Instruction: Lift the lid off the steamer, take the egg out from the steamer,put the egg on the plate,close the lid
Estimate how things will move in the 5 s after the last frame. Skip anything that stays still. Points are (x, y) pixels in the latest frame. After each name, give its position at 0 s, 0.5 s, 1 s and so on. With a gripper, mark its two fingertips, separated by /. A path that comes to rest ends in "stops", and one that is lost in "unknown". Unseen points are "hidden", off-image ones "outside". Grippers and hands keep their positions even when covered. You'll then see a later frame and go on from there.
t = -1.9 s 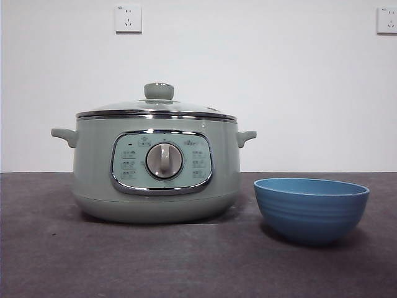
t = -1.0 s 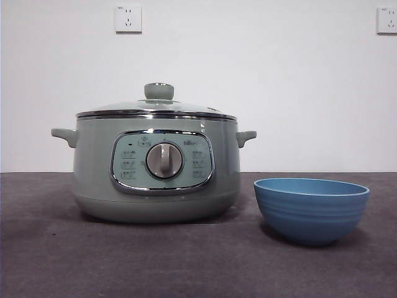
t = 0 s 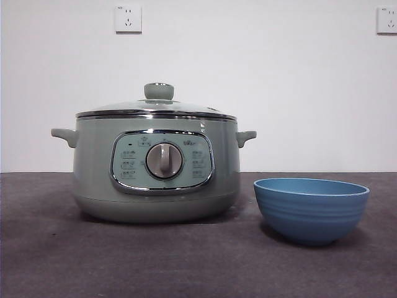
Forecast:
glass lid with knob: (157, 106) (157, 106) (157, 106) (157, 106) (157, 106) (157, 106) (157, 106) (154, 103) (127, 35) hidden hidden
left gripper: outside outside (91, 21)/(127, 0) (118, 43)/(155, 26) (146, 81)/(183, 68) (150, 100)/(188, 92) (153, 103)/(183, 98) (152, 98)/(176, 94) outside outside outside
right gripper: outside outside outside outside outside outside outside outside outside (239, 0)/(283, 38) (162, 47)/(212, 78)

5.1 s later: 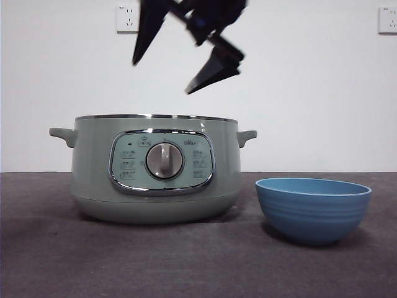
brown egg: hidden hidden hidden hidden (221, 11) (306, 3) (327, 102) (311, 176) (304, 199) hidden hidden
right gripper: (133, 65)/(186, 93) (128, 132)/(180, 141) (129, 156)/(173, 162) (138, 161)/(165, 165) (185, 50)/(213, 61) (285, 5)/(313, 12) (301, 112)/(331, 113) (287, 185)/(315, 185) (283, 212)/(308, 212) (284, 219)/(309, 220) (271, 145)/(321, 149)

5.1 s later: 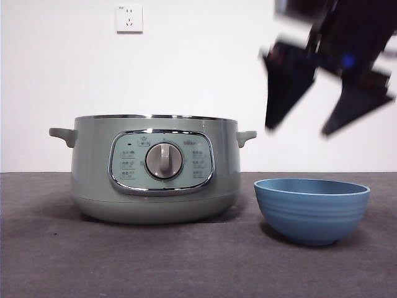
glass lid with knob: hidden (124, 43) (148, 83) (153, 97) (155, 102) (155, 106) stops
left gripper: outside (125, 27)/(152, 22) (146, 71)/(172, 67) (151, 89)/(176, 86) (154, 97)/(178, 94) (154, 101)/(179, 98) (151, 99)/(181, 94) (115, 57)/(154, 55) (67, 0)/(105, 8) outside outside

